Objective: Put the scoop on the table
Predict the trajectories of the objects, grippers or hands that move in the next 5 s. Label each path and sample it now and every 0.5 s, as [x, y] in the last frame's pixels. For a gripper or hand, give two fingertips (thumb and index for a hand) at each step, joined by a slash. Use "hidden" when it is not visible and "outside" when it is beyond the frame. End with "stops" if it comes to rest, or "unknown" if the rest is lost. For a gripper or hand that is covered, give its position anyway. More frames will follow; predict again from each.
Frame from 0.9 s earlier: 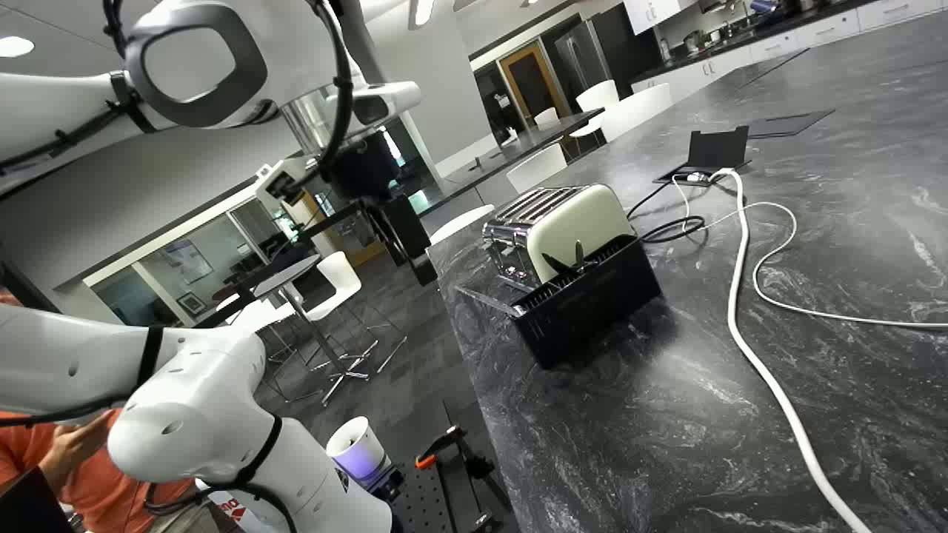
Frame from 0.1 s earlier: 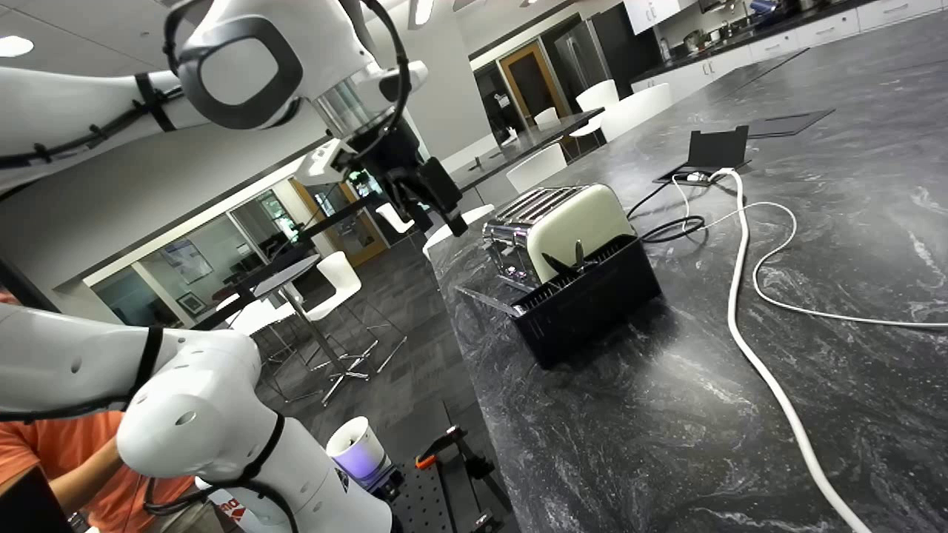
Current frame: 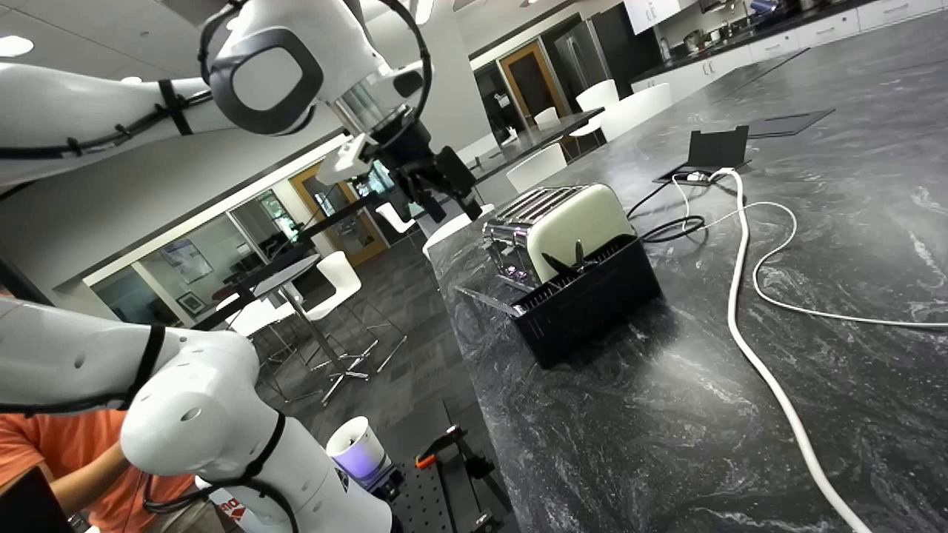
metal scoop with black handle: [585, 292] [585, 292] [585, 292] [585, 292] [585, 292] [582, 273] [575, 232] [569, 192] [572, 211] [579, 245] [576, 331]
operator's hand: outside outside outside outside outside outside outside [86, 379]/[113, 394] [96, 417]/[122, 429] [108, 465]/[134, 474] outside
gripper: [478, 215]/[444, 219] [525, 209]/[490, 221] [554, 228]/[516, 239] [576, 237]/[537, 248] [594, 243]/[562, 251] [587, 244]/[579, 246] [587, 234]/[584, 235] [568, 162]/[565, 164] [541, 95]/[538, 97] [583, 152]/[579, 155] [590, 278]/[585, 278]

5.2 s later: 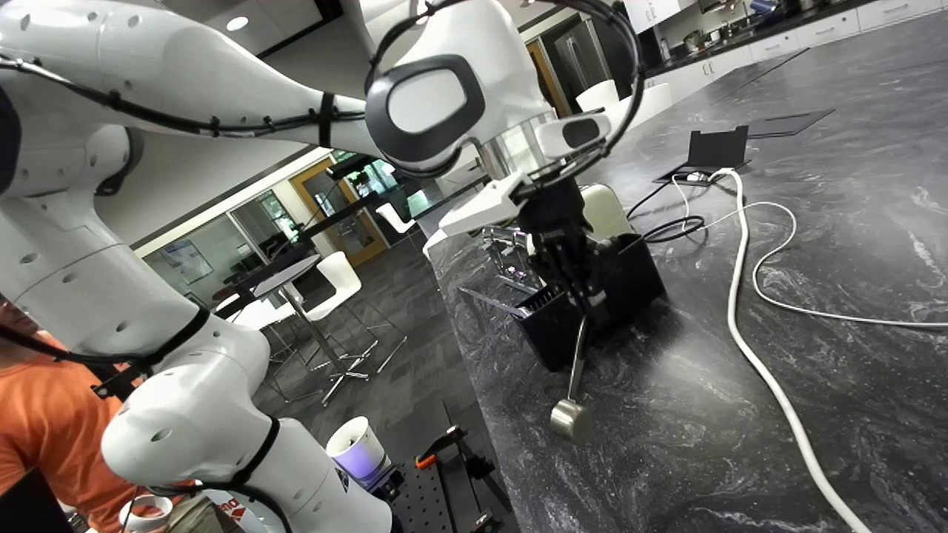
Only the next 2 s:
metal scoop with black handle: [573, 376] [589, 438] [598, 452] stops
operator's hand: outside outside outside [108, 496]/[132, 499] [36, 474]/[65, 480]
gripper: [602, 318]/[597, 318] [618, 384]/[613, 382] [634, 403]/[624, 399] [667, 380]/[620, 367] [628, 290]/[569, 285]

